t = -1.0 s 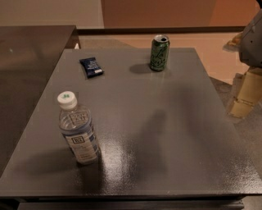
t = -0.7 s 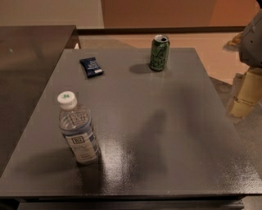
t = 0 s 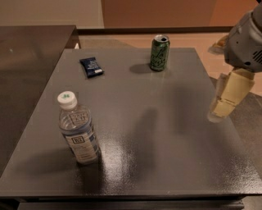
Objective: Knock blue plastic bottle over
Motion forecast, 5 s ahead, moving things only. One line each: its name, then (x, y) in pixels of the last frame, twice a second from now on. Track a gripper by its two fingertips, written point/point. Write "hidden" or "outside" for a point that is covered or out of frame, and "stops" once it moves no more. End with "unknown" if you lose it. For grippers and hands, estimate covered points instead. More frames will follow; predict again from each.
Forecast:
clear plastic bottle with blue and white label: (79, 130) (79, 130) (79, 130) (79, 130) (79, 130) (79, 130) (79, 130) (81, 126) (87, 113) (103, 94) (115, 87)
robot gripper: (214, 120)/(209, 50) (182, 127)/(178, 59) (153, 138)/(147, 66) (127, 146)/(119, 70) (104, 154)/(96, 74) (94, 151)/(88, 85) (83, 148)/(80, 96) (78, 142)/(77, 100) (82, 128)/(81, 90) (100, 107)/(98, 77) (112, 98)/(111, 74)

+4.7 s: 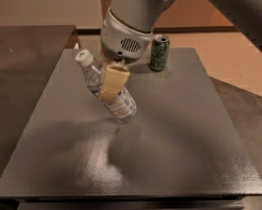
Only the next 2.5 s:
clear plastic bottle with blue and white label: (108, 88) (118, 86) (122, 88) (121, 94) (120, 98) (119, 99)
robot gripper: (106, 100)/(103, 73) (116, 97)/(115, 75) (119, 100)/(119, 79) (119, 107)/(119, 85) (119, 112)/(118, 89) (118, 114)/(117, 91)

